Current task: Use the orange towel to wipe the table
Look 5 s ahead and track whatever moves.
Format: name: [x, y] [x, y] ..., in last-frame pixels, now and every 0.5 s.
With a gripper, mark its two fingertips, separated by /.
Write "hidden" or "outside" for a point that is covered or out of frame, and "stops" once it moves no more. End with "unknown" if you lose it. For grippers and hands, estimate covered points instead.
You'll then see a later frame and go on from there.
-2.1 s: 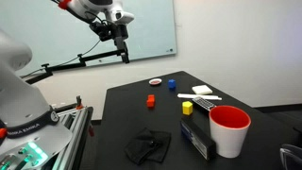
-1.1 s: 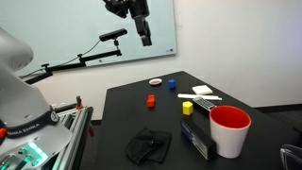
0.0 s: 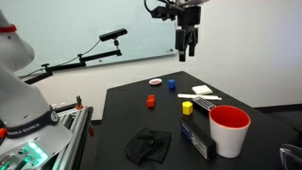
gripper: [183, 61]/[192, 57] [187, 68]/[197, 63] [214, 83]/[229, 72] [237, 119]/[258, 104] [256, 118]/[283, 104] [251, 132]/[266, 115] outside outside/[269, 156] outside/[251, 161] outside outside

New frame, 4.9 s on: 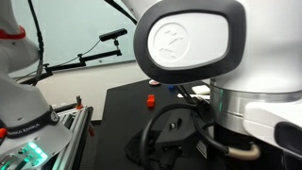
orange towel: hidden hidden hidden hidden hidden hidden hidden [193, 168] [183, 167] [176, 167] [173, 167]
gripper: outside outside outside outside outside outside outside outside outside outside/[191, 168] outside/[190, 168]

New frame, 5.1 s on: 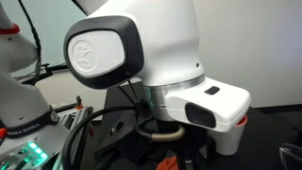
orange towel: [172, 168] [171, 168] [176, 168] [180, 167] [182, 167] [183, 165] [185, 165] [185, 165] [186, 165] [186, 165] [190, 166]

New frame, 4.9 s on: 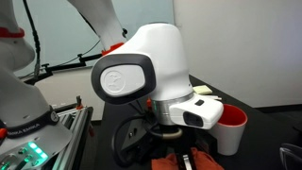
orange towel: [187, 164] [198, 168] [195, 167] [191, 164] [193, 165] [196, 167] stops

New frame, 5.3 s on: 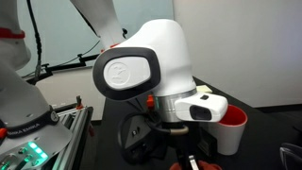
orange towel: [196, 168] [195, 167] [193, 166] [194, 166] [195, 168] [192, 168] [183, 168] [178, 166] [176, 164] stops
gripper: outside outside outside outside outside outside outside outside [182, 157]/[169, 135] [167, 121]/[157, 105] [162, 116]/[153, 101]

